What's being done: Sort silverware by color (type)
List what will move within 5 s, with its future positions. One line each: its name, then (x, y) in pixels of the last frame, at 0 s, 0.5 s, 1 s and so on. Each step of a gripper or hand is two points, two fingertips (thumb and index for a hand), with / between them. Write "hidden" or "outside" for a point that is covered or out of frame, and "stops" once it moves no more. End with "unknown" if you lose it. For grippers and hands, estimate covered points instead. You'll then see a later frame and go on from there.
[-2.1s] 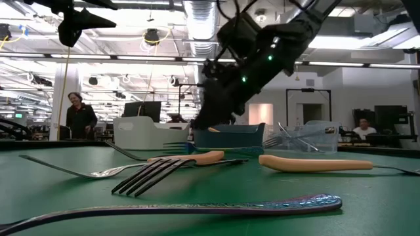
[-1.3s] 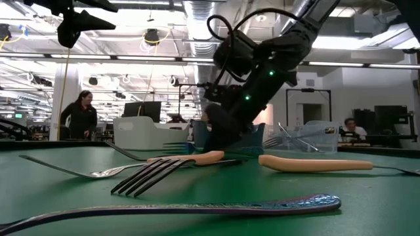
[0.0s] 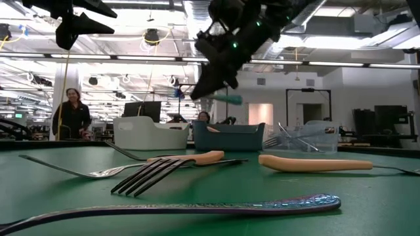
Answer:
blue metallic fork: (201, 96) (198, 66) (199, 74) (178, 77) (169, 93) (159, 100) (165, 117) (158, 109) (157, 108) (157, 108) (156, 117)
human hand: outside outside outside outside outside outside outside (253, 14)/(172, 3) (236, 23)/(159, 11) (238, 27)/(161, 17) (265, 62)/(181, 57)
robot's left gripper: (115, 32)/(117, 19) (115, 31)/(117, 18) (115, 22)/(116, 8) (106, 10)/outside (104, 13)/outside (103, 17)/(105, 4) (102, 18)/(105, 6) stops
robot's right gripper: (192, 97)/(192, 97) (197, 69)/(197, 69) (195, 75)/(195, 75) (178, 80)/(178, 80) (169, 94)/(169, 94) (158, 103)/(158, 103) (164, 117)/(164, 117) (158, 111)/(158, 111) (156, 109)/(156, 109) (156, 109)/(156, 109) (158, 120)/(158, 119)

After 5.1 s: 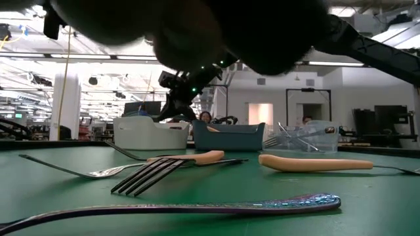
blue metallic fork: (156, 119) (150, 133) stops
human hand: (270, 69)/(185, 66) (228, 64)/(152, 55) outside outside outside outside outside outside outside outside outside
robot's left gripper: (101, 21)/(105, 9) (101, 21)/(105, 9) (101, 21)/(105, 9) (101, 21)/(105, 8) (99, 12)/outside (94, 17)/(93, 2) (93, 18)/(93, 3) (92, 28)/(93, 13) (88, 39)/(92, 27) (87, 44)/(91, 32) (86, 44)/(91, 32)
robot's right gripper: (158, 119)/(158, 118) (154, 112)/(154, 110) (157, 104)/(157, 101) (168, 59)/(169, 58) (189, 18)/(191, 20) (233, 1)/(233, 4) outside outside (298, 17)/(295, 26) (327, 87)/(319, 95) (344, 135)/(318, 144)

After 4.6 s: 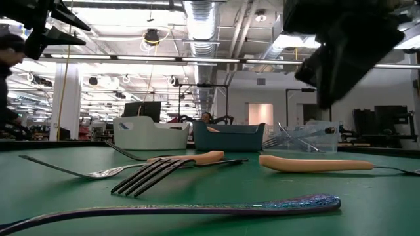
fork with tan handle: (340, 166) (340, 166) (340, 166) (340, 166) (340, 166) (336, 165) (312, 150) (241, 90) (224, 76) (225, 99) (226, 115)
robot's left gripper: (87, 44)/(91, 32) (86, 45)/(90, 34) (85, 47)/(90, 36) (85, 48)/(89, 37) (84, 48)/(89, 37) (84, 48)/(89, 37) (84, 49)/(89, 37) (84, 49)/(89, 38) (83, 51)/(88, 41) (82, 52)/(87, 42) (81, 54)/(86, 44)
robot's right gripper: (335, 97)/(322, 107) (336, 140)/(313, 146) (328, 153)/(308, 149) (338, 170)/(317, 164) (341, 190)/(324, 181) (332, 186)/(328, 184) (285, 151)/(284, 150) (221, 80)/(223, 81) (216, 65)/(217, 67) (214, 90)/(215, 91) (215, 113)/(215, 113)

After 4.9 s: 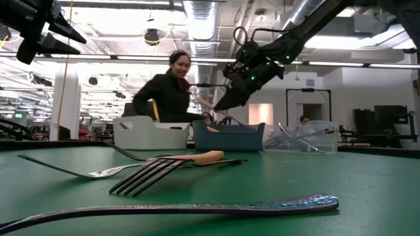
fork with tan handle: (225, 114) (228, 120) (230, 125) (231, 128) (232, 129) (232, 130) stops
robot's right gripper: (214, 110)/(214, 110) (216, 119)/(216, 120) (220, 122)/(220, 123) (220, 127)/(220, 128) (220, 128)/(221, 128) (221, 129)/(222, 129) (221, 101)/(223, 103) (218, 36)/(216, 43) (195, 41)/(192, 48) (180, 79)/(179, 86) (168, 97)/(169, 102)

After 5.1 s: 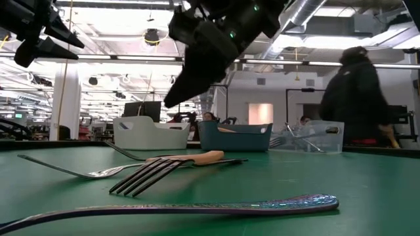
silver fork: (173, 157) (173, 157) (173, 157) (173, 157) (177, 157) (172, 129) (184, 94) (205, 66) (230, 44) (260, 52) (270, 70)
robot's right gripper: (167, 102)/(168, 106) (165, 123)/(167, 124) (162, 147)/(165, 146) (173, 167)/(174, 165) (173, 166)/(173, 166) (157, 126)/(157, 126) (163, 86)/(164, 86) (186, 53)/(186, 54) (223, 39)/(223, 40) (252, 50)/(253, 50) (266, 71)/(267, 71)

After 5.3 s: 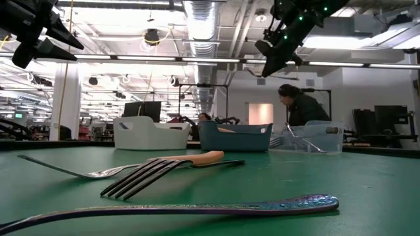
silver fork: (270, 78) (274, 96) (284, 111) (295, 120) (296, 128) (298, 136) (300, 140) stops
robot's right gripper: (262, 76)/(262, 76) (262, 93)/(263, 93) (275, 113)/(275, 113) (282, 115)/(282, 115) (285, 121)/(285, 121) (285, 136)/(286, 136) (287, 138)/(288, 138) (286, 139)/(291, 139) (285, 125)/(292, 126) (269, 82)/(274, 86) (255, 52)/(254, 63)

